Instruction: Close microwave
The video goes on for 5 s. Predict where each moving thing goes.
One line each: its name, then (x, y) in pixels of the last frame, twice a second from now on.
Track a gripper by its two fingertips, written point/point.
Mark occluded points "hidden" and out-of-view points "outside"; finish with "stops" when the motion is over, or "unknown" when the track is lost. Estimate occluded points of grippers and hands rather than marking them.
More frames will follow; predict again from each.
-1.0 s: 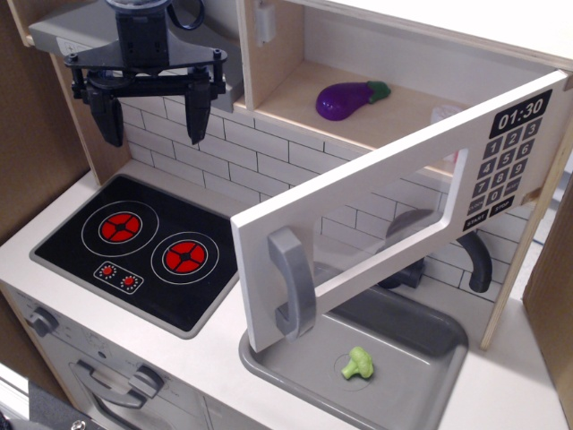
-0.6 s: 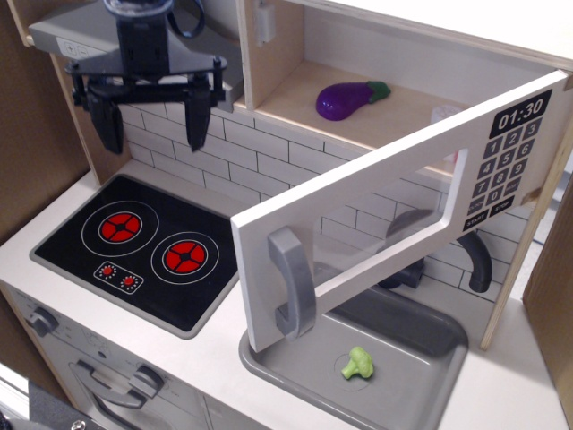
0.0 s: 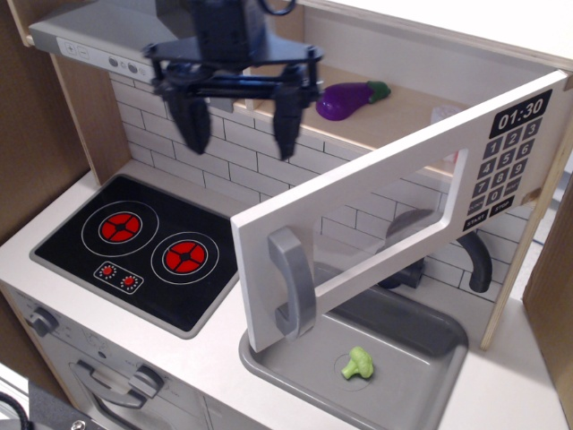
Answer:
white microwave door: (397, 206) (397, 206) (397, 206) (390, 194) (378, 175) (378, 175) (378, 175) (378, 169) (376, 142) (387, 119) (397, 96)
black robot gripper: (199, 152)/(286, 159) (255, 151)/(348, 165) (286, 165)/(379, 188) (282, 150)/(371, 173) (262, 110)/(353, 127) (308, 168)/(414, 179) (347, 294)/(446, 304) (326, 301)/(411, 312) (275, 218)/(351, 228) (283, 186)/(354, 192) (292, 154)/(357, 157)

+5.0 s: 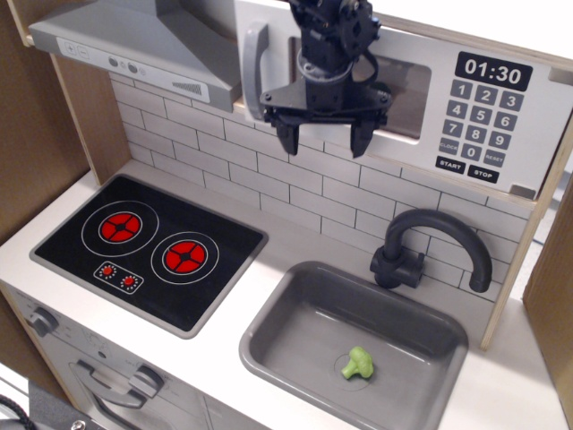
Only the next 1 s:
black robot gripper: (292, 154)/(357, 157) (287, 150)/(354, 150) (260, 192)/(333, 197)

